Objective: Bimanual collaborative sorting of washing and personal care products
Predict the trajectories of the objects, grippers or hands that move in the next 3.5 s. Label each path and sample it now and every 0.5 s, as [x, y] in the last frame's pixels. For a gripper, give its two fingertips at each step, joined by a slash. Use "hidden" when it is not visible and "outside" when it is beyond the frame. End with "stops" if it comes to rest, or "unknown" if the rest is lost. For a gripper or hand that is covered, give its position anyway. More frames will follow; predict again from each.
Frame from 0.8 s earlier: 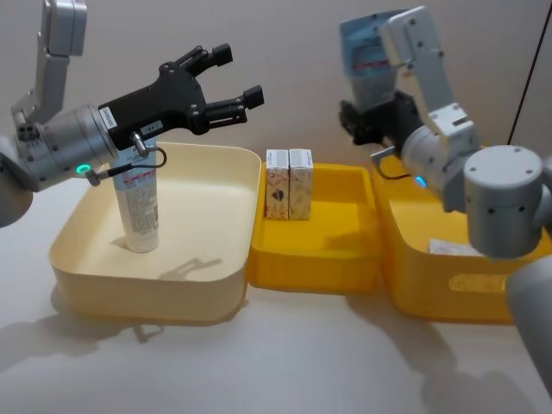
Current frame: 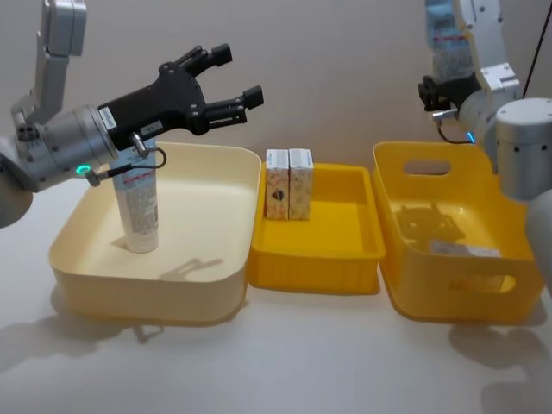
light blue and white tube: [451, 57] [451, 62] [451, 68] [453, 81] [456, 112] [454, 158] [436, 222] [437, 223]
robot's right gripper: [430, 83]/[458, 76] [427, 89]/[454, 82] [427, 92]/[454, 84] [435, 115]/[462, 105] [441, 150]/[467, 141] [442, 188]/[470, 179] [434, 203]/[481, 190] [434, 207]/[481, 194]

